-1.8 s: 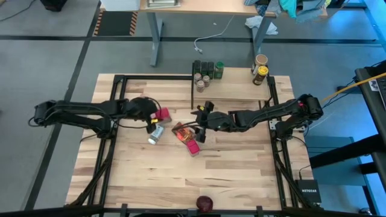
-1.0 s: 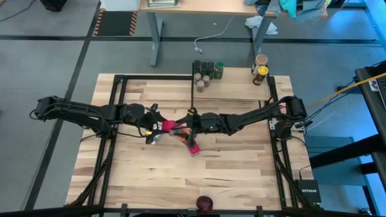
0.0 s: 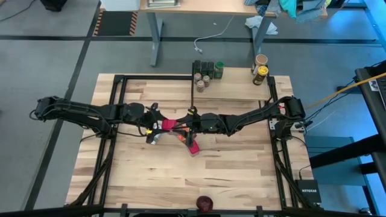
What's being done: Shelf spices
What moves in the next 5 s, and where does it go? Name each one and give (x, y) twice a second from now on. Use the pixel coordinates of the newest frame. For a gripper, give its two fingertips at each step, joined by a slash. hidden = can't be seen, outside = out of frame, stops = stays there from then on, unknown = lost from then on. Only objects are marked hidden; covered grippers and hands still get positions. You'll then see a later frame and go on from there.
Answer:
pink-lidded spice container: (169, 125) (171, 126) (174, 127) (182, 132) (182, 135) (182, 135) (181, 133) (180, 132) (180, 131) (178, 131) (176, 131)
pink-lidded spice container: (192, 148) (192, 148) (192, 148) (192, 148) (192, 148) (192, 147) (191, 145) (189, 143) (189, 142) (188, 140) (185, 141)
robot's right gripper: (173, 129)/(175, 120) (174, 127)/(176, 119) (178, 122)/(180, 115) (181, 119)/(182, 118) (190, 136)/(191, 130) (199, 153)/(202, 143) (188, 157)/(194, 147) (190, 151)/(196, 142) (190, 152)/(196, 143) (187, 148)/(193, 139) (187, 146)/(193, 137)

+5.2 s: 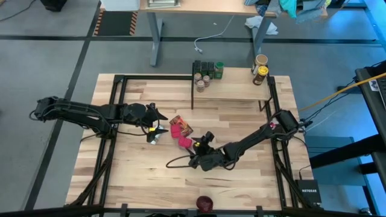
pink-lidded spice container: (185, 143) (185, 143) (185, 142) (185, 142) (185, 142) (188, 139) (204, 120) (233, 80) (241, 73) (245, 71) (245, 71)
robot's right gripper: (186, 147)/(192, 138) (184, 149)/(189, 139) (185, 153)/(190, 140) (186, 147)/(190, 138) (184, 149)/(188, 139) (185, 145)/(187, 138) (204, 124)/(210, 117) (228, 82)/(237, 79) (237, 76)/(246, 75) (242, 72)/(250, 72) (241, 72)/(250, 72)

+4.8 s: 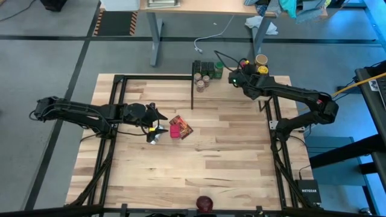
pink-lidded spice container: (175, 131) (175, 131) (175, 131) (175, 131) (175, 131) (175, 131) (176, 132) (179, 135) (180, 140) (182, 145) (182, 145)
robot's left gripper: (168, 120)/(168, 131) (168, 120)/(168, 131) (168, 120)/(168, 130) (168, 120)/(168, 131) (168, 120)/(168, 131) (166, 120)/(167, 131) (170, 119)/(171, 129) (175, 131)/(175, 141) (177, 137)/(176, 147) (175, 145)/(173, 155) (175, 144)/(173, 154)
robot's right gripper: (242, 72)/(250, 72) (241, 72)/(250, 72) (241, 71)/(252, 71) (230, 70)/(241, 66) (197, 124)/(203, 113) (185, 137)/(190, 127) (183, 138)/(187, 127) (183, 138)/(188, 127) (184, 138)/(188, 127) (187, 154)/(190, 142) (183, 152)/(188, 142)

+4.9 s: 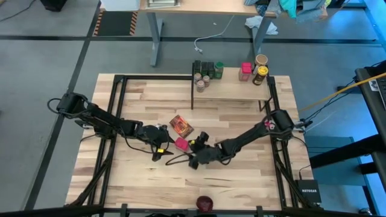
pink-lidded spice container: (182, 145) (182, 144) (191, 135) (215, 107) (228, 81) (237, 79) (239, 75) (241, 72) (240, 73) (238, 74) (235, 74)
robot's right gripper: (184, 152)/(188, 142) (181, 149)/(185, 139) (188, 139)/(192, 132) (212, 111)/(219, 105) (224, 84)/(233, 81) (233, 80)/(241, 80) (235, 74)/(244, 75) (237, 72)/(245, 73) (235, 72)/(246, 73) (228, 71)/(241, 68) (226, 69)/(239, 65)

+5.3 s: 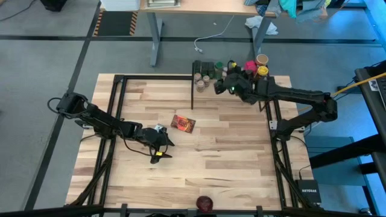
robot's left gripper: (174, 147)/(172, 157) (174, 147)/(172, 158) (177, 142)/(175, 153) (179, 134)/(178, 145) stops
robot's right gripper: (219, 77)/(232, 72) (220, 87)/(233, 83) (222, 95)/(235, 89) (230, 84)/(242, 78) (240, 67)/(251, 58) (245, 67)/(255, 57) (247, 69)/(256, 59) (242, 71)/(251, 61) (236, 69)/(248, 62) (238, 73)/(249, 66) (246, 74)/(257, 65)

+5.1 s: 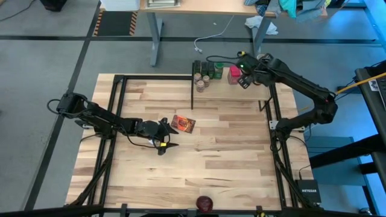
robot's right gripper: (248, 74)/(258, 64) (252, 70)/(261, 60) (248, 71)/(258, 61) (244, 69)/(255, 59) (246, 71)/(256, 62) (247, 69)/(257, 60) (249, 69)/(259, 59) (249, 67)/(259, 57) (234, 74)/(244, 64) (234, 72)/(244, 62) (236, 70)/(246, 61)

